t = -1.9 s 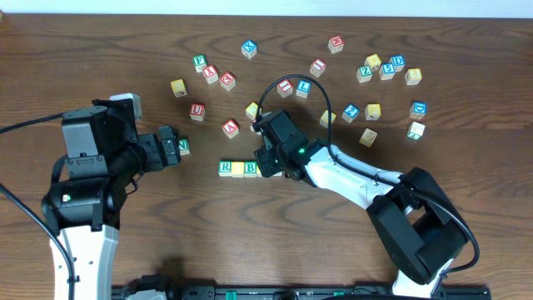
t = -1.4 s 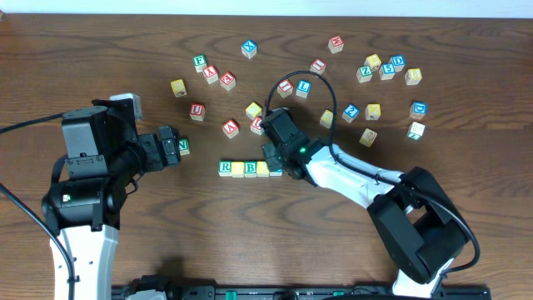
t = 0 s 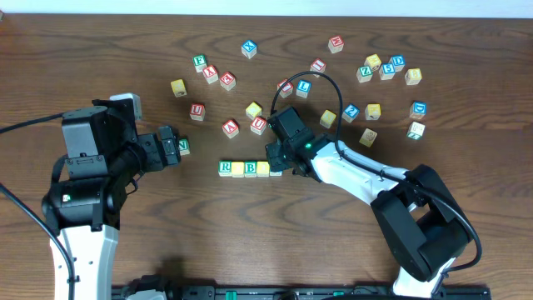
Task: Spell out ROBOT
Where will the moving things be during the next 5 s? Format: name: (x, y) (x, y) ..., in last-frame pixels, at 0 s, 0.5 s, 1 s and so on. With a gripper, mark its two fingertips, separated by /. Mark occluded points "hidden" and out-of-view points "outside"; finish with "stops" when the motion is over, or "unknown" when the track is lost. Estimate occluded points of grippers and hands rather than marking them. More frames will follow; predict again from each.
robot's right gripper: (278, 154)/(278, 154) (277, 155)/(277, 155) (296, 158)/(296, 158) (293, 164)/(293, 164) (290, 167)/(290, 167) (285, 166)/(285, 166) (281, 167)/(281, 167) (302, 157)/(302, 157) (296, 119)/(340, 115) stops

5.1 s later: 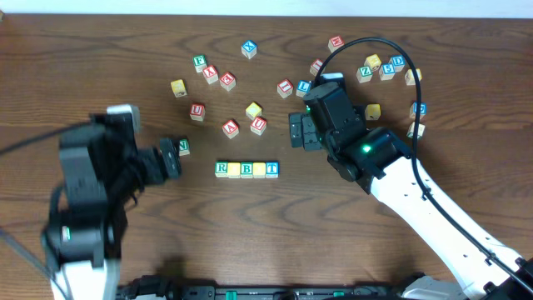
robot's left gripper: (131, 144)/(177, 140) (117, 147)/(173, 153) (106, 158)/(162, 158) (130, 172)/(175, 169) stops
robot's right gripper: (296, 119)/(340, 115) (296, 119)/(340, 115) (296, 119)/(340, 115) (296, 119)/(340, 115) (296, 119)/(340, 115) (300, 115)/(345, 108) (352, 145)/(401, 135) (383, 165)/(433, 159) (379, 173)/(426, 166) stops

